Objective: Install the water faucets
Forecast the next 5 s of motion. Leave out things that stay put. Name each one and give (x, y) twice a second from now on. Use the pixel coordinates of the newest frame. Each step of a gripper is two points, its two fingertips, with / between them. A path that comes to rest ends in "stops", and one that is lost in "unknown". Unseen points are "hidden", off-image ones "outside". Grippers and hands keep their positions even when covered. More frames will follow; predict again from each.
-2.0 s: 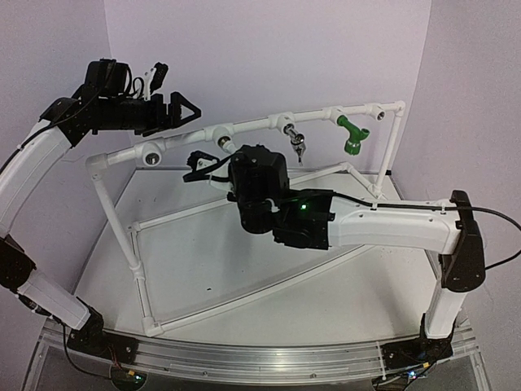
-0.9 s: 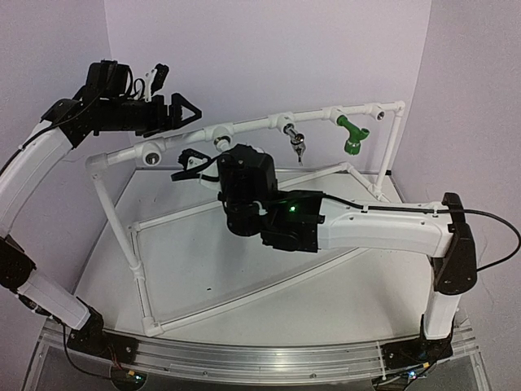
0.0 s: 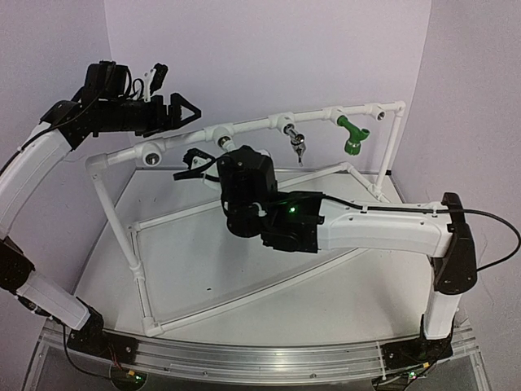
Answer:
white faucet: (239, 156) (235, 143) (231, 147) (220, 142) (210, 139) (211, 139) (223, 150) (235, 161) (231, 166) (233, 157) (231, 160)
left gripper: (201, 116)/(198, 114) (199, 116)/(196, 115) (193, 114)/(192, 111) (189, 115)/(189, 110) (193, 119)/(193, 113) (194, 119)/(194, 113) (191, 115)/(190, 111) stops
right gripper: (232, 159)/(239, 148) (229, 147)/(236, 135) (224, 149)/(229, 137) (217, 143)/(224, 129) (208, 139)/(212, 123) (207, 141)/(211, 127) (218, 152)/(221, 138) (228, 162)/(231, 149) (224, 166)/(227, 154) (227, 158)/(230, 145) (225, 161)/(228, 148)

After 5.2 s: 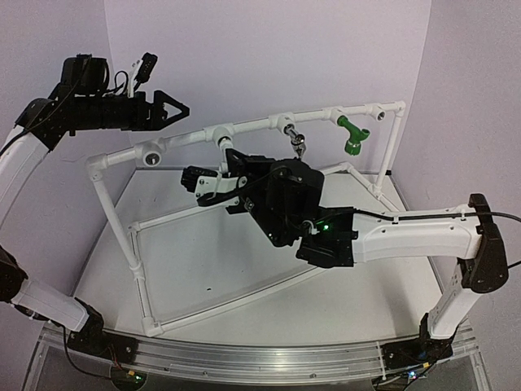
left gripper: (190, 112)/(188, 110) (190, 112)/(188, 110) (190, 112)/(188, 110) (189, 112)/(187, 110) (189, 113)/(187, 110) (189, 116)/(187, 113) (185, 128)/(179, 122) (180, 138)/(172, 130) (177, 139)/(170, 131) (178, 134)/(175, 130) (180, 131)/(177, 128)

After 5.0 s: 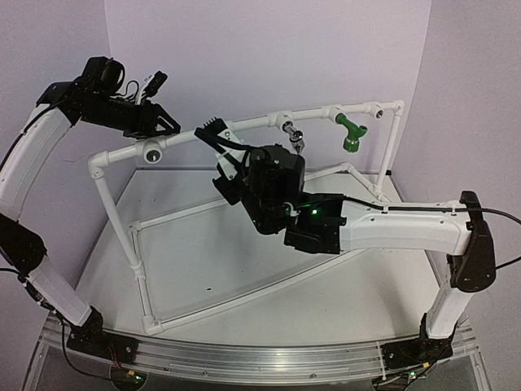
white faucet: (233, 157) (232, 157) (232, 157) (231, 157) (229, 157) (226, 157) (226, 155) (230, 155) (231, 160) (239, 162) (258, 155)
white pipe frame: (244, 196) (244, 196) (244, 196) (243, 196) (241, 194) (240, 192) (239, 191) (236, 185) (234, 182) (234, 184) (238, 190)
left gripper: (180, 131)/(177, 128) (180, 130)/(177, 127) (181, 130)/(177, 127) (181, 128)/(177, 125) (182, 127)/(179, 124) (185, 128)/(182, 124) (186, 134)/(183, 128) (188, 133)/(184, 125) (172, 123)/(167, 118) (150, 120)/(142, 119) (156, 124)/(143, 129)
right gripper: (224, 152)/(236, 145) (223, 151)/(236, 145) (223, 150)/(235, 146) (222, 148)/(235, 145) (221, 146)/(235, 145) (220, 144)/(233, 145) (221, 141)/(234, 143) (225, 142)/(237, 143) (225, 147)/(238, 147) (232, 149)/(245, 149) (251, 143)/(264, 143)

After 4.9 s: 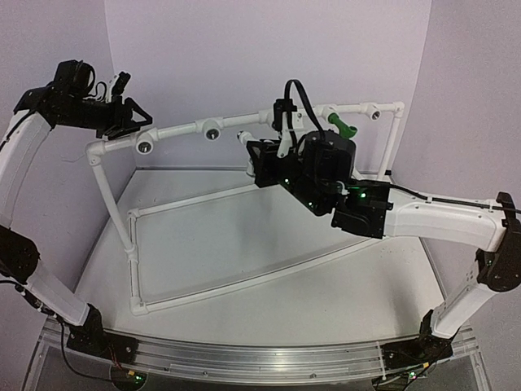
white faucet: (253, 154) (264, 158) (261, 166) (267, 185) (246, 180) (243, 169) (242, 166) (240, 163) stops
white pipe frame: (236, 187) (243, 196) (245, 198) stops
left gripper: (152, 123)/(140, 127) (165, 128)/(152, 134) (177, 134)/(166, 134) (192, 134)/(182, 132) (192, 136)/(188, 131) (191, 138)/(188, 133) (191, 138)/(188, 133) (191, 140)/(188, 134) (191, 145)/(188, 136) stops
right gripper: (247, 143)/(260, 143) (256, 146)/(270, 144) (251, 158)/(264, 152) (256, 184)/(265, 173) (236, 182)/(239, 169) (231, 172)/(234, 160) (230, 168)/(234, 156) (228, 165)/(231, 153) (228, 164)/(231, 152) (228, 162)/(233, 151) (228, 160)/(236, 150)

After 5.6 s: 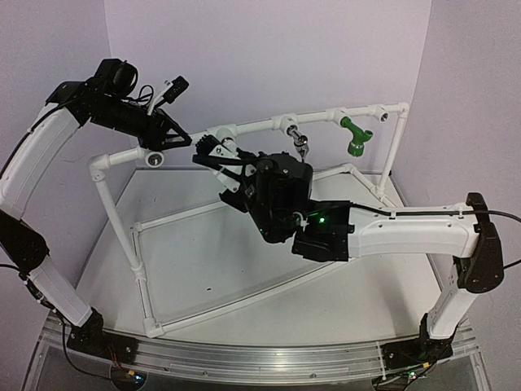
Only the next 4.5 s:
white faucet: (239, 162) (238, 165) (236, 165) (234, 166) (231, 166) (228, 167) (225, 167) (229, 165) (242, 168) (246, 188)
right gripper: (228, 158)/(239, 149) (226, 156)/(239, 150) (226, 155)/(239, 151) (226, 153)/(239, 152) (225, 153)/(238, 155) (224, 155)/(236, 158) (221, 157)/(232, 161) (224, 156)/(234, 160) (235, 155)/(246, 157) (233, 176)/(247, 173)

